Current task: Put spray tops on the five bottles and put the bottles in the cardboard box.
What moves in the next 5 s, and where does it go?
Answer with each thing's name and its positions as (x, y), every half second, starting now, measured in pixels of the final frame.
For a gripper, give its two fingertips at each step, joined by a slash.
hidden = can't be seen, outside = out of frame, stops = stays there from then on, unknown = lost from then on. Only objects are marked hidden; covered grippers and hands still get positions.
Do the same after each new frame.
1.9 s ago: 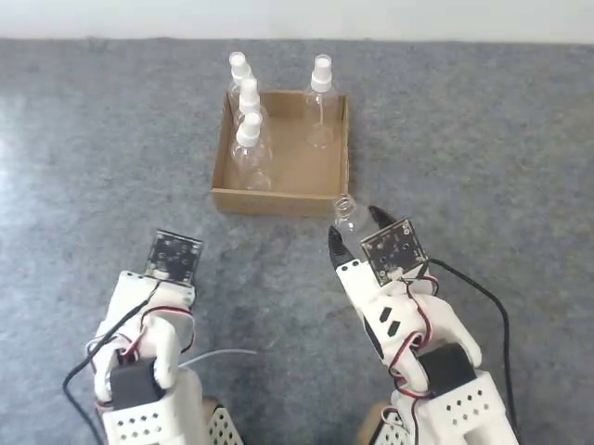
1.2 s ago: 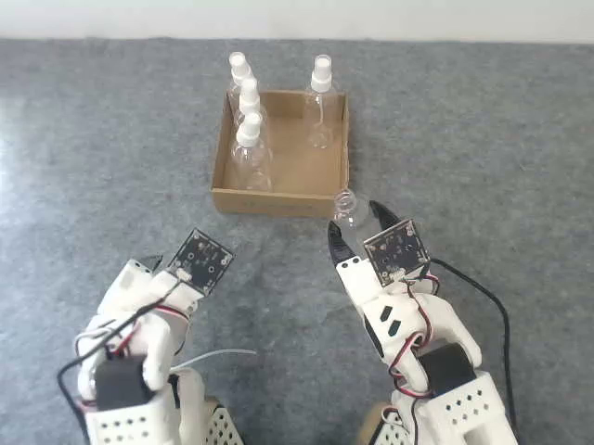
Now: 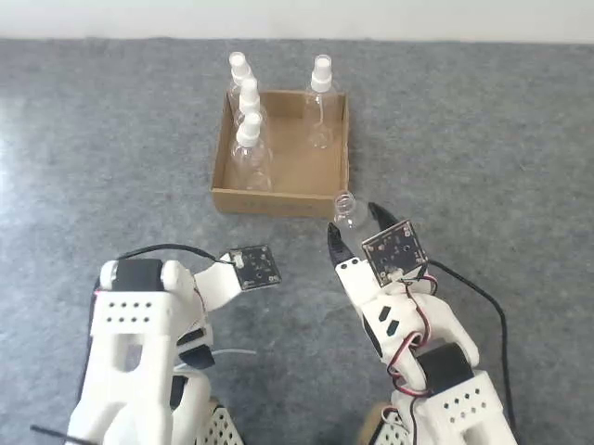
white spray top with tube: (175, 369) (175, 369) hidden hidden hidden hidden hidden (103, 297) (86, 292) (70, 286) (59, 283)
left gripper: (154, 350)/(174, 381) (164, 362)/(172, 384) (161, 352)/(170, 368) (158, 341)/(167, 353) (135, 320)/(147, 330) (118, 308)/(134, 315) (104, 299)/(121, 302) (89, 296)/(106, 295) (63, 312)/(86, 307) (38, 327)/(65, 320) (31, 337)/(60, 331)

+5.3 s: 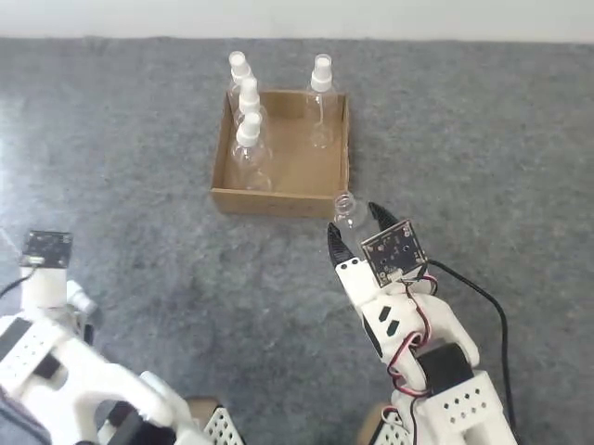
white spray top with tube: (59, 283) (59, 283) (59, 283) (59, 283) (59, 283) (60, 283) (64, 282) (76, 286) hidden hidden hidden
left gripper: (45, 338)/(71, 337) (51, 341)/(77, 340) (46, 332)/(72, 328) (51, 327)/(76, 324) (54, 324)/(79, 323) (50, 330)/(76, 327) (69, 326)/(94, 324) (82, 305)/(107, 306) (70, 287)/(96, 291) (65, 281)/(91, 289) (73, 271)/(93, 289)

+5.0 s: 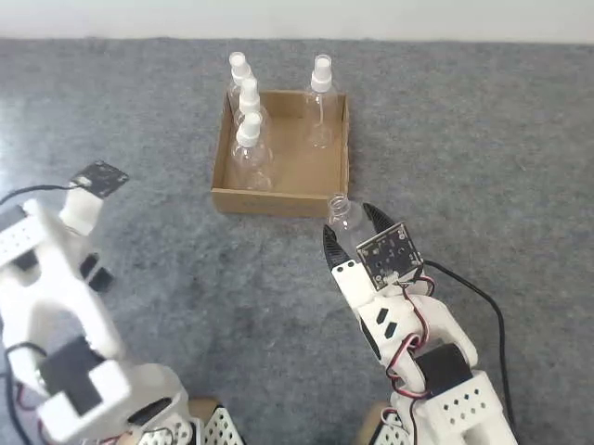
white spray top with tube: hidden (71, 286) (74, 287) hidden hidden hidden (79, 290) (76, 289) (69, 284) (57, 272) (55, 265)
left gripper: (73, 271)/(93, 289) (73, 270)/(93, 291) (80, 274)/(100, 296) (90, 276)/(105, 294) (93, 273)/(104, 287) (94, 275)/(103, 288) (94, 277)/(102, 290) (90, 277)/(99, 290) (82, 272)/(93, 283) (70, 260)/(83, 269) (61, 249)/(76, 254)

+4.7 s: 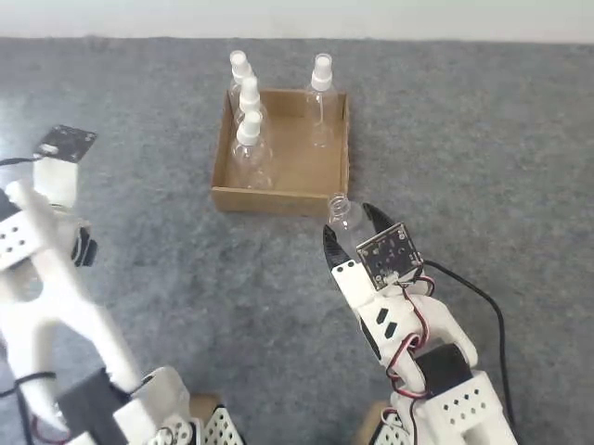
clear plastic bottle: (352, 229) (352, 229) (352, 229) (352, 229) (352, 229) (352, 229) (347, 232) (320, 248) (299, 267) (289, 277) (289, 277)
white spray top with tube: (52, 267) (57, 264) (62, 255) (68, 238) (87, 222) (124, 203) (137, 197) (139, 197) (145, 197) (158, 200) (179, 206)
left gripper: (65, 256)/(79, 263) (59, 244)/(74, 248) (54, 231)/(72, 230) (53, 216)/(74, 206) (60, 200)/(84, 186) (93, 182)/(122, 167) (102, 181)/(134, 164) (102, 186)/(134, 167) (105, 189)/(137, 167) (119, 192)/(152, 170) (141, 192)/(175, 176)
right gripper: (326, 224)/(363, 203) (326, 224)/(363, 203) (326, 224)/(363, 203) (326, 224)/(363, 203) (326, 224)/(363, 203) (326, 224)/(363, 203) (320, 228)/(357, 206) (294, 248)/(329, 221) (272, 269)/(302, 237) (264, 281)/(290, 246) (263, 281)/(289, 246)

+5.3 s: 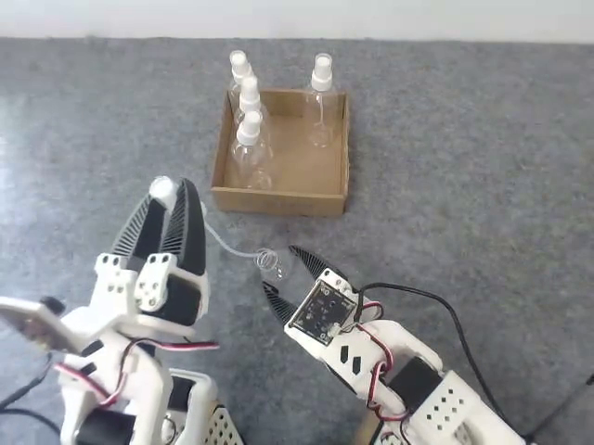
clear plastic bottle: (289, 277) (289, 277) (289, 277) (288, 278) (288, 278) (289, 273) (291, 267) (292, 264) stops
white spray top with tube: (187, 210) (204, 212) (217, 216) (235, 224) (240, 227) (248, 230) (256, 233) (261, 236) (264, 238) stops
left gripper: (150, 193)/(185, 178) (169, 192)/(202, 180) (183, 192)/(215, 183) (203, 198)/(232, 190) (211, 200)/(240, 194) (220, 204)/(249, 198) (229, 207)/(257, 203) (236, 208)/(265, 206) (241, 208)/(272, 208) (246, 207)/(279, 209) (228, 200)/(261, 201)
right gripper: (263, 282)/(289, 246) (263, 282)/(289, 246) (263, 282)/(289, 246) (262, 283)/(288, 247) (262, 283)/(288, 247) (262, 278)/(288, 242) (263, 273)/(289, 237) (263, 269)/(290, 234) (263, 266)/(291, 232) stops

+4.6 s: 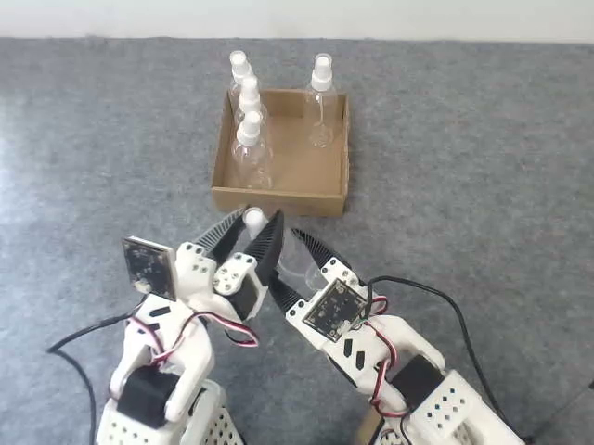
clear plastic bottle: (296, 261) (296, 261) (296, 261) (297, 261) (299, 260) (301, 259) (302, 259) (303, 259) (304, 258) (304, 254) (304, 251)
white spray top with tube: (267, 241) (267, 241) (266, 240) (268, 239) (271, 238) (274, 236) (275, 238) (277, 239) (278, 237) (278, 232) (278, 228)
left gripper: (247, 207)/(280, 210) (223, 199)/(256, 199) (199, 191)/(231, 188) (198, 190)/(231, 188) (204, 191)/(236, 189) (209, 192)/(241, 191) (214, 195)/(247, 196) (220, 199)/(252, 201) (211, 199)/(243, 200) (192, 197)/(225, 195) (184, 192)/(217, 189)
right gripper: (263, 263)/(291, 229) (263, 263)/(291, 229) (263, 262)/(291, 229) (264, 261)/(293, 228) (266, 260)/(295, 227) (267, 259)/(297, 226) (268, 259)/(298, 227) (270, 259)/(299, 227) (271, 257)/(300, 225) (272, 254)/(303, 223) (271, 250)/(304, 219)

